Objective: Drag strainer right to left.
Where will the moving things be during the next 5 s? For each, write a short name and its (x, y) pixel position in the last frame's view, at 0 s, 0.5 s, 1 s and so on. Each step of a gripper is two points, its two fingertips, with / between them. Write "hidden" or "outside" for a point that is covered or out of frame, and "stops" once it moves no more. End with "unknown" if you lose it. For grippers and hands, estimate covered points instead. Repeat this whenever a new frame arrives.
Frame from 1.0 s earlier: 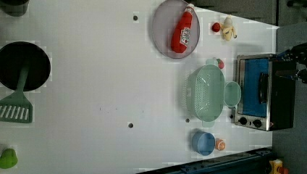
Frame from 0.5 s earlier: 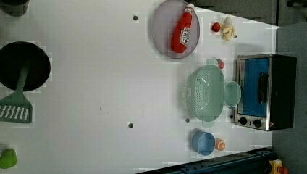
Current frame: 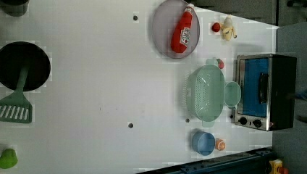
green strainer: (205, 93) (205, 93) (205, 93) (205, 93) (202, 92) (191, 91) (180, 94) (167, 93) (152, 93) (136, 93) (121, 93)
black robot gripper: (286, 97)/(296, 120) (227, 94)/(236, 113) (209, 82)/(214, 102) (197, 83)/(198, 102) (192, 83)/(192, 105) (181, 84)/(182, 108) (169, 85)/(170, 111) (154, 83)/(155, 110) (136, 82)/(138, 109) (116, 82)/(118, 108) (99, 82)/(101, 108)

